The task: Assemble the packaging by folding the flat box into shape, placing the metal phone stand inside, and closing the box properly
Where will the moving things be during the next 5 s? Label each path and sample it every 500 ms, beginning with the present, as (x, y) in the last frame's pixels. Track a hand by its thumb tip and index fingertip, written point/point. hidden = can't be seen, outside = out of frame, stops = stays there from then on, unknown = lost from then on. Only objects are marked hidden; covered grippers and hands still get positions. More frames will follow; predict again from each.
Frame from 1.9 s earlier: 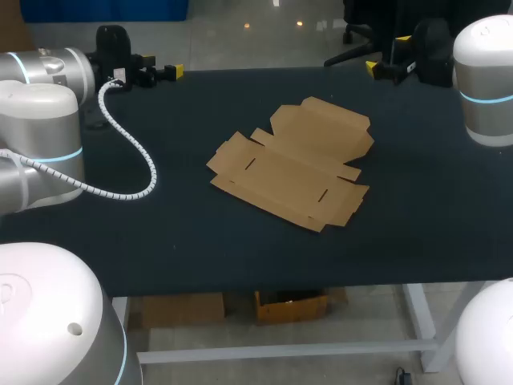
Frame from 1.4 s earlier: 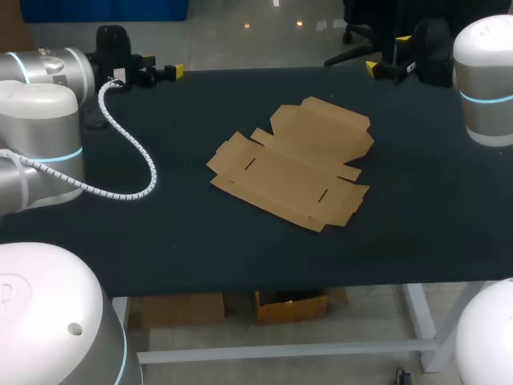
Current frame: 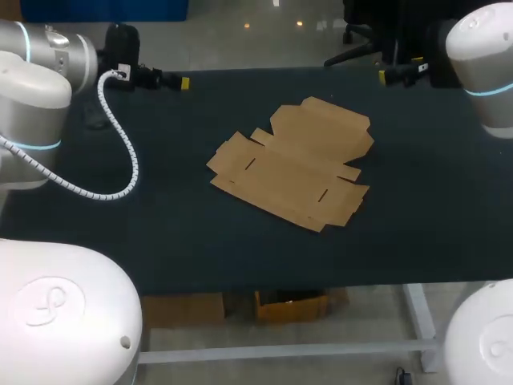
robot's left gripper: (169, 78) (171, 95) (171, 98) (171, 97) (183, 113) (197, 129) (206, 134) (211, 139) (215, 149) (218, 152) (220, 156)
robot's right gripper: (402, 69) (411, 84) (414, 90) (414, 90) (421, 102) (420, 118) (414, 127) (412, 146) (410, 153) stops

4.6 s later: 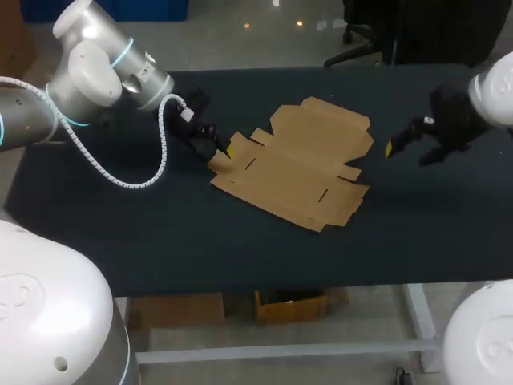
flat brown cardboard box: (294, 164) (297, 164) (296, 164) (291, 163) (283, 165) (280, 171) (279, 178) (281, 183) (283, 189) (283, 194) (282, 195)
robot's left gripper: (219, 152) (221, 157) (222, 160) (216, 157) (207, 168) (203, 183) (202, 195) (204, 205) (205, 209) (205, 217) (203, 217)
robot's right gripper: (410, 156) (407, 156) (407, 155) (406, 155) (406, 156) (406, 158) (405, 160) (405, 165) (406, 168) stops

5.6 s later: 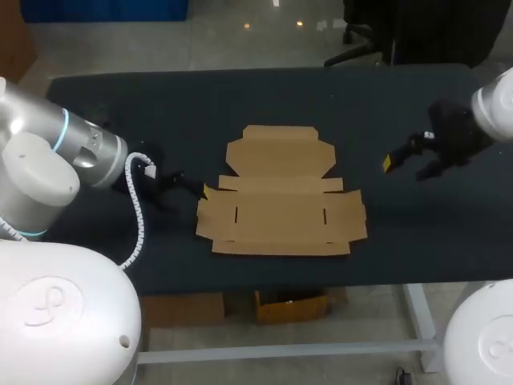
flat brown cardboard box: (281, 197) (281, 197) (281, 197) (281, 197) (281, 197) (289, 179) (301, 150) (309, 132) stops
black stick with red tip: hidden hidden hidden hidden (204, 8) (196, 15) (183, 26) (208, 32) (292, 30) (376, 29) (397, 29)
human hand: outside outside outside outside (426, 32)/(430, 39) (402, 36)/(408, 43) (363, 44)/(372, 50) (340, 48)/(350, 55) outside outside outside
robot's left gripper: (189, 199) (172, 182) (158, 175) (157, 173) (165, 174) (165, 180) (165, 184) (163, 185) (167, 174) (174, 159) (177, 148)
robot's right gripper: (408, 171) (409, 171) (409, 171) (409, 170) (406, 170) (402, 181) (398, 189) (394, 189) (399, 179) (402, 168) (405, 163)

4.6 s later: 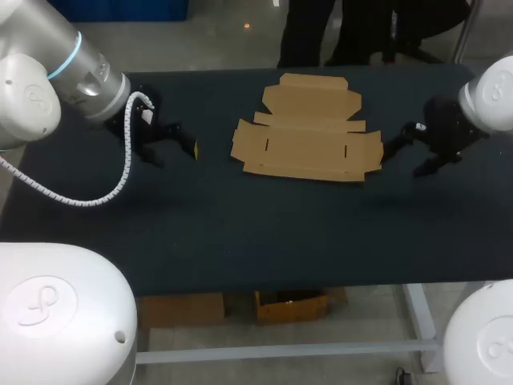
flat brown cardboard box: (309, 132) (309, 132) (309, 132) (309, 132) (309, 132) (309, 132) (309, 132) (309, 132) (307, 135) (304, 139) (301, 143)
black stick with red tip: (393, 29) (398, 29) (404, 29) (406, 29) (406, 29) (407, 29) (405, 26) (402, 23) (371, 24) (322, 28) (273, 32)
robot's left gripper: (175, 156) (178, 147) (181, 144) (188, 140) (187, 131) (184, 127) (181, 126) stops
robot's right gripper: (403, 166) (405, 163) (406, 162) (407, 157) (402, 157) (395, 155) (389, 150) (378, 145) (373, 149) (369, 151) (368, 159)

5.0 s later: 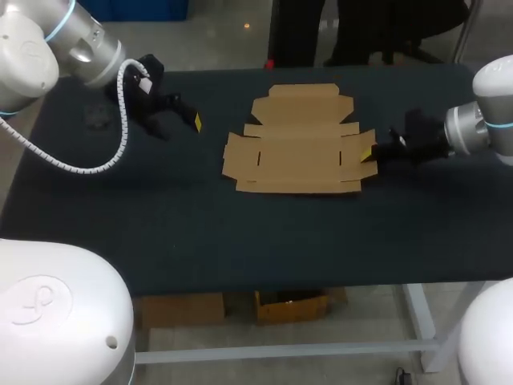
flat brown cardboard box: (301, 143) (298, 151) (298, 156) (297, 158) (297, 158) (297, 158) (296, 161) (294, 169) (292, 180) (292, 187) (293, 190)
black stick with red tip: (273, 32) (247, 32) (242, 32) (248, 32) (254, 32) (250, 32) stops
robot's left gripper: (180, 128) (182, 129) (183, 131) (184, 132) (184, 132) (184, 132) (182, 136) (178, 140) (177, 145) stops
robot's right gripper: (368, 159) (367, 168) (366, 176) (373, 175) (373, 171) (370, 174) (366, 177) (366, 184) (367, 193) (369, 199) (372, 202)

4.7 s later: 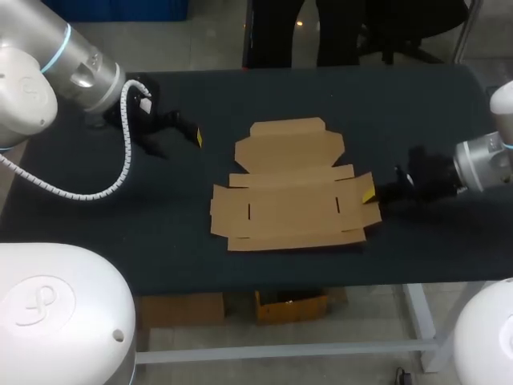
robot's left gripper: (180, 145) (180, 145) (180, 145) (179, 150) (176, 153) (185, 162) (190, 187) (201, 197) (208, 202) (213, 205) (215, 205)
robot's right gripper: (370, 201) (375, 201) (387, 191) (400, 181) (406, 175) (405, 176) (417, 176) (418, 173) stops

